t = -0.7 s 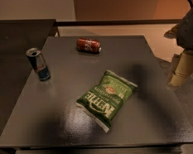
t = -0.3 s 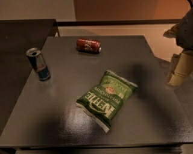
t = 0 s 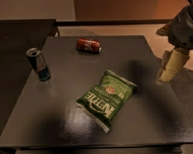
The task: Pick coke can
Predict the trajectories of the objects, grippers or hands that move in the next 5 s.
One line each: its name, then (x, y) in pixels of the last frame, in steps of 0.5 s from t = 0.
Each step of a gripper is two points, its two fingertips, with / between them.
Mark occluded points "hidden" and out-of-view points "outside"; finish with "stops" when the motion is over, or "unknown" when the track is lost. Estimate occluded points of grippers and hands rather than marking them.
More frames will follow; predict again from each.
red coke can: (89, 46) (89, 46) (89, 46) (89, 46) (89, 46) (89, 46) (89, 46) (89, 46) (89, 45) (90, 44) (92, 38)
robot gripper: (160, 82)/(157, 33) (142, 72)/(143, 29) (126, 65)/(130, 29) (113, 60)/(118, 31) (100, 55)/(106, 34) (93, 56)/(100, 36) (89, 57)/(95, 38) (87, 58)/(93, 39) (88, 54)/(93, 40) (91, 49)/(93, 40) (94, 44)/(96, 35)

